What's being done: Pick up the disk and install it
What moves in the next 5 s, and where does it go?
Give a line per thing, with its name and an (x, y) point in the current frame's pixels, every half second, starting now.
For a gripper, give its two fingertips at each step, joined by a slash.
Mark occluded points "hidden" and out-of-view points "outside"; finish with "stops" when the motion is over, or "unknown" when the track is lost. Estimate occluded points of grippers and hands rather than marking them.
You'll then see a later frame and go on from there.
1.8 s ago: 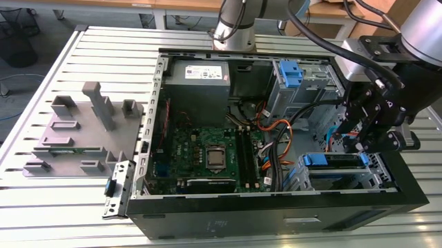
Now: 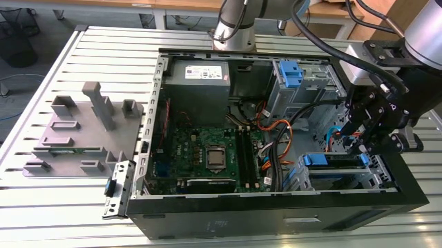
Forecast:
gripper: (348, 133)/(356, 151) (347, 133)/(356, 151) (348, 135)/(355, 150) (349, 137)/(353, 148) (350, 140)/(352, 145) (350, 141)/(352, 144) (350, 141)/(351, 144) (347, 141)/(348, 145) stops

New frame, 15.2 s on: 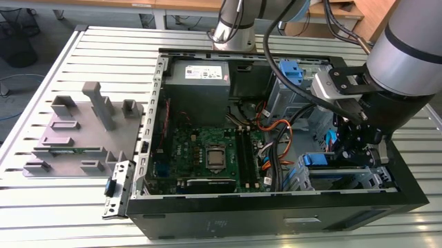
gripper: (339, 150)/(343, 157) (341, 149)/(344, 156) (344, 145)/(347, 152) (347, 142)/(350, 149) (346, 142)/(350, 149) (339, 141)/(342, 148) (335, 140)/(338, 147) (335, 140)/(338, 147) (339, 140)/(342, 147) (344, 140)/(347, 147) (350, 140)/(353, 147)

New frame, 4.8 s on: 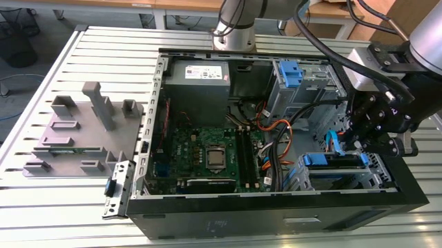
gripper: (348, 140)/(351, 147) (351, 140)/(355, 147) (352, 139)/(356, 146) (353, 139)/(356, 146) (353, 139)/(356, 146) (354, 138)/(357, 145) (356, 138)/(360, 145) stops

